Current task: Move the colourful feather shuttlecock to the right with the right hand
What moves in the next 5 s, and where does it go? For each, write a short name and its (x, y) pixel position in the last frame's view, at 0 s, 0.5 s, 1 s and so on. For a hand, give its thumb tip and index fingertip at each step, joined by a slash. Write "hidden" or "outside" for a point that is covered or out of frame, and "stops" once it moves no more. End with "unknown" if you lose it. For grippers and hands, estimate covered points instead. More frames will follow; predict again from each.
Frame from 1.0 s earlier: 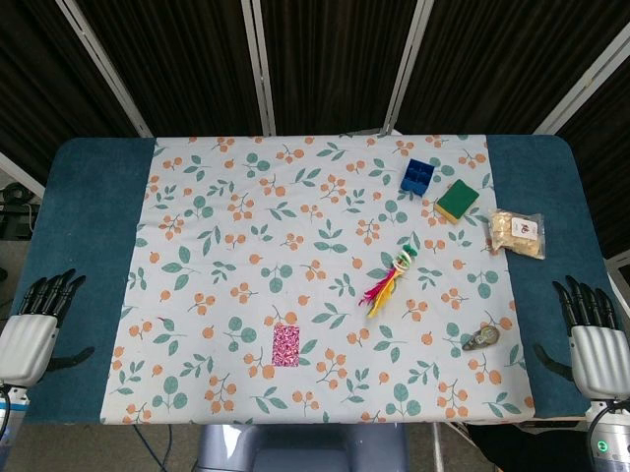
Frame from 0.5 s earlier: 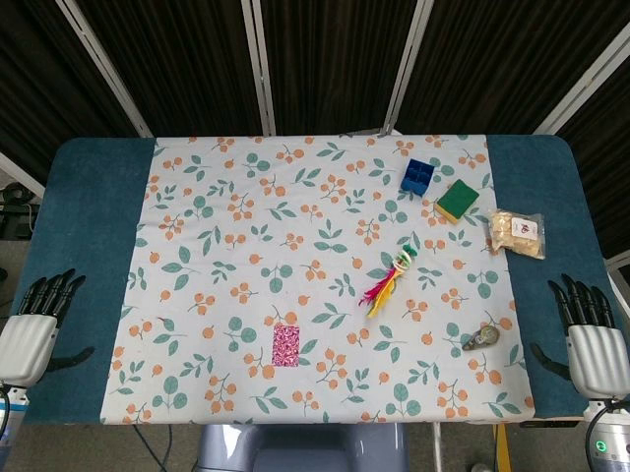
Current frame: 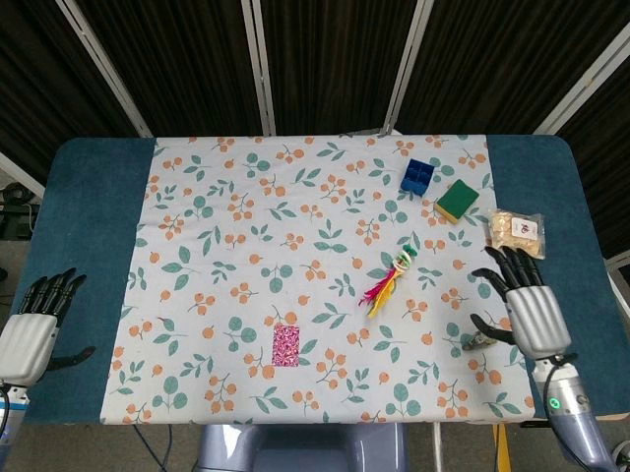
colourful feather shuttlecock: (388, 281) (388, 281) (388, 281) (388, 281) (388, 281) (390, 282) (390, 282) (389, 280) (391, 273) (414, 265) (423, 271)
right robot hand: (471, 315)/(471, 273) (391, 314)/(388, 286) (374, 321)/(372, 300) (375, 316)/(373, 298) (376, 315)/(371, 297) (374, 315)/(368, 300) (373, 311)/(368, 301) (369, 307)/(365, 298) (370, 279)/(368, 274) (412, 259)/(412, 250) (422, 261)/(422, 253)

